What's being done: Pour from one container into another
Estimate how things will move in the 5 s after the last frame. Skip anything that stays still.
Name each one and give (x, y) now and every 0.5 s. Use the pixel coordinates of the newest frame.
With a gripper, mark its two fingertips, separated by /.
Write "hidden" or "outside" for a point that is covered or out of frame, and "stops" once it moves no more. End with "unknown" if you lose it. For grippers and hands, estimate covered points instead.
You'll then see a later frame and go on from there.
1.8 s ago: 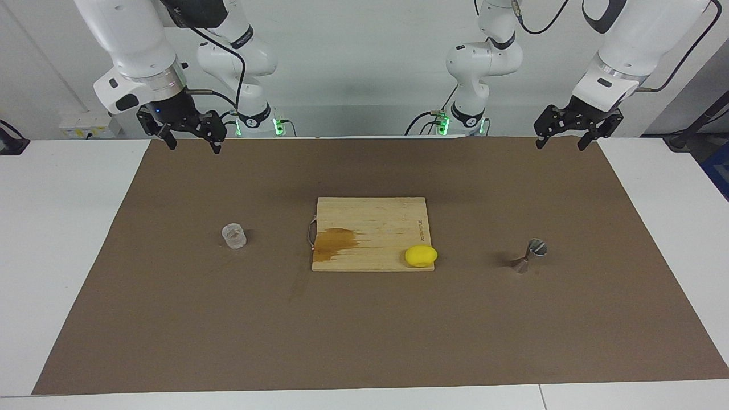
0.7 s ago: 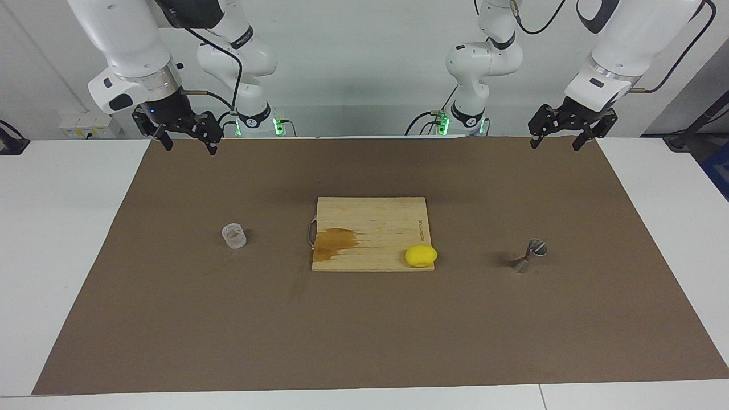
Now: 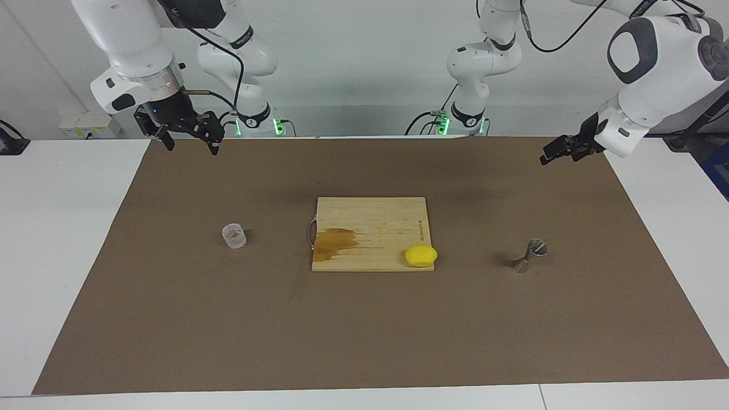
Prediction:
metal jigger: (530, 256) (530, 256) (530, 256) (530, 256) (530, 256) (530, 256) (530, 256) (531, 256) (529, 258) (501, 255) (452, 240)
robot's left gripper: (544, 161)/(573, 158) (547, 199)/(544, 178) (570, 228)/(541, 206) (563, 245)/(532, 226) (553, 254)/(522, 236) (554, 259)/(525, 243) (556, 262)/(529, 248) (553, 262)/(530, 250) (546, 262)/(528, 253) (518, 260)/(500, 248) (452, 239)/(436, 225)

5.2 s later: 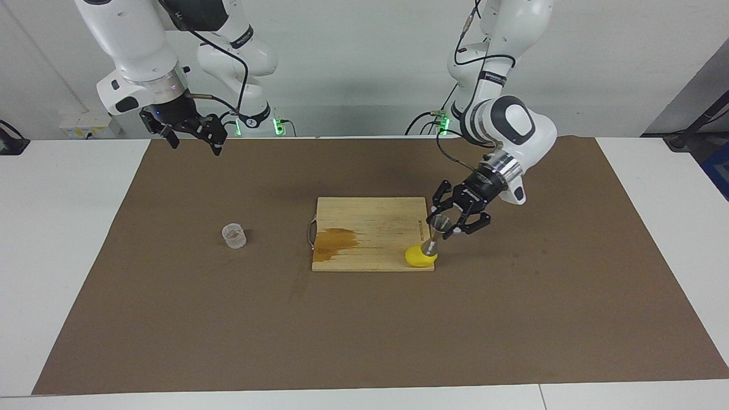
metal jigger: (435, 235) (358, 211) (344, 221) (339, 225) stops
robot's left gripper: (425, 232)/(411, 218) (359, 214)/(349, 199) (339, 228)/(331, 213) (335, 228)/(329, 214) (334, 229)/(328, 215) (338, 232)/(328, 210) (341, 234)/(329, 208) (337, 231)/(326, 206) (352, 226)/(336, 202) (434, 245)/(409, 230) (492, 253)/(471, 246)
robot's right gripper: (179, 145)/(218, 153) (190, 145)/(218, 162) (202, 169)/(209, 195) (221, 196)/(221, 224) (217, 211)/(215, 239) (224, 226)/(222, 252) (232, 226)/(233, 252) (233, 227)/(234, 251) (236, 228)/(236, 249) (239, 232)/(239, 248) (242, 232)/(241, 246)

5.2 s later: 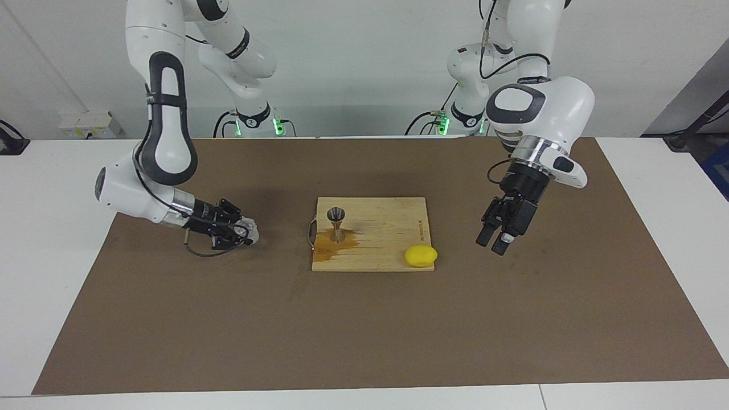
small clear cup: (247, 231) (278, 222) (299, 220) (311, 218) (319, 216) (320, 214) (319, 214) (319, 212) stops
robot's left gripper: (500, 251)/(483, 245) (502, 224)/(515, 213) (512, 199)/(542, 190) (531, 176)/(565, 172) (536, 159)/(572, 156) (538, 143)/(575, 142) stops
robot's right gripper: (251, 228)/(251, 242) (291, 218)/(291, 234) (303, 218)/(302, 233) (314, 216)/(314, 232) (313, 217)/(313, 232) (314, 214)/(316, 228) (317, 212)/(321, 225) (315, 212)/(322, 224) (317, 207)/(325, 219) (320, 206)/(327, 218) (324, 203)/(329, 216)

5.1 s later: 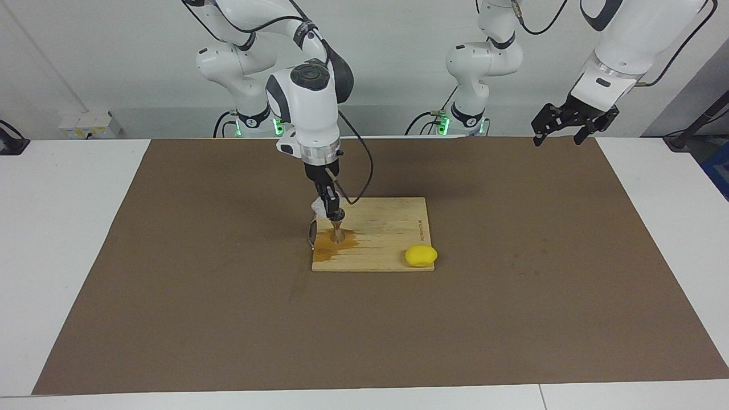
small clear cup: (322, 207) (321, 208) (289, 218) (251, 230) (241, 233) stops
robot's right gripper: (323, 204)/(328, 217) (317, 207)/(318, 222) (287, 219)/(286, 234) (253, 227)/(250, 242) (242, 231)/(240, 247) (237, 224)/(233, 251) (222, 211)/(222, 235) (230, 201)/(256, 211) (211, 181)/(246, 186) (184, 156)/(224, 161) (180, 154)/(220, 159)

